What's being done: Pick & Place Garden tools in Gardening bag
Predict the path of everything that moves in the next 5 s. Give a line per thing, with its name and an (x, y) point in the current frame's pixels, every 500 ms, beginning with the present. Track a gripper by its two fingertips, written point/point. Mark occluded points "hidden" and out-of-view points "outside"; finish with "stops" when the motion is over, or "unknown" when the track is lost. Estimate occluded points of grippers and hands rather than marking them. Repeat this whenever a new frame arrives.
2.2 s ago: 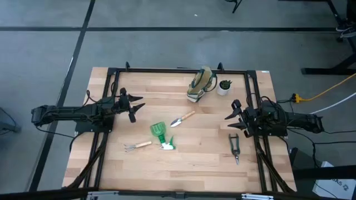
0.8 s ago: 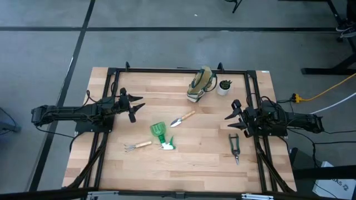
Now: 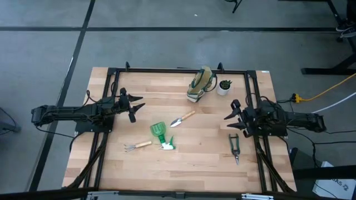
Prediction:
robot's right gripper: (227, 126)/(224, 119) (219, 113)/(218, 106) (206, 105)/(207, 99) (199, 106)/(199, 100) (197, 107)/(198, 100) (186, 111)/(186, 105) (183, 114)/(182, 108) (184, 121)/(182, 115) (184, 123)/(183, 117) (183, 122)/(182, 116) (184, 124)/(183, 120)

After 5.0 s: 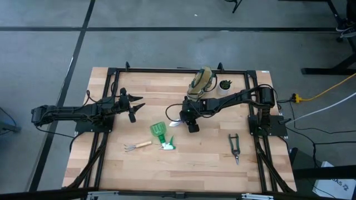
wooden-handled trowel: (182, 119) (183, 123) (183, 123) (182, 122) (182, 118) (187, 110) (192, 99) (193, 85) (196, 72) (198, 67) (198, 65)
robot's right gripper: (184, 124)/(183, 120) (187, 127)/(187, 125) (188, 129)/(188, 127) (185, 125)/(185, 122) (185, 121)/(185, 118) (188, 112)/(187, 109) (195, 104)/(195, 101) (194, 88)/(194, 86) (197, 72)/(198, 70) (197, 66)/(198, 64) (198, 68)/(200, 66)

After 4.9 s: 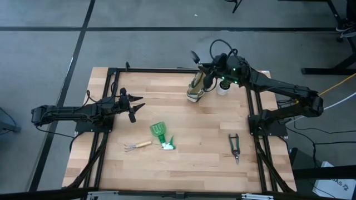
wooden-handled trowel: (199, 63) (195, 72) (193, 74) (193, 76) (196, 77) (196, 78) (196, 78) (197, 78) (198, 81) hidden hidden
robot's right gripper: (199, 67)/(200, 65) (195, 73)/(196, 71) (192, 75)/(193, 72) (195, 77)/(195, 75) (195, 78)/(195, 75) (196, 79)/(196, 76) (196, 80)/(195, 78) (197, 78)/(196, 75) (197, 77)/(196, 73) (200, 79)/(199, 74) (205, 104)/(203, 101)

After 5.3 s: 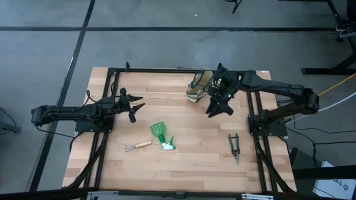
robot's right gripper: (209, 118)/(207, 114) (215, 130)/(214, 127) (225, 140)/(224, 137) (229, 143)/(230, 138) (231, 143)/(233, 138) (231, 145)/(235, 141) (228, 144)/(233, 142) (228, 146)/(232, 144) (232, 149)/(236, 146) (229, 144)/(233, 141) (229, 147)/(234, 144)

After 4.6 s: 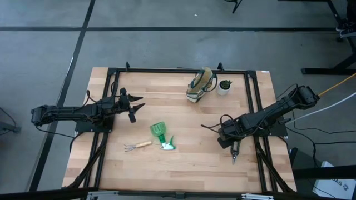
green-handled pruning shears: (235, 148) (235, 148) (235, 147) (236, 147) (238, 145) (239, 144) (238, 143) (232, 140) (224, 136) (217, 133) (214, 130)
robot's right gripper: (229, 143)/(234, 141) (230, 146)/(235, 144) (230, 142)/(235, 140) (231, 142)/(235, 139) (232, 141)/(234, 139) (232, 140)/(233, 139) (231, 140)/(232, 139) (225, 136)/(226, 136) (216, 133)/(217, 132) (211, 130)/(211, 129) (211, 128)/(211, 127)

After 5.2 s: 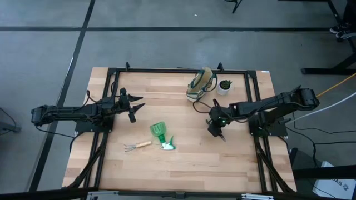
green-handled pruning shears: (214, 128) (210, 126) (208, 125) (207, 124) (206, 124) (205, 123) (200, 121) (195, 116) (189, 104) (188, 92) (190, 83)
robot's right gripper: (210, 127)/(211, 126) (206, 124)/(207, 124) (204, 123)/(204, 122) (201, 122)/(202, 122) (201, 123)/(202, 122) (200, 123)/(201, 122) (196, 120)/(196, 120) (191, 114)/(191, 114) (186, 102)/(186, 101) (186, 90)/(186, 90) (188, 78)/(188, 77)

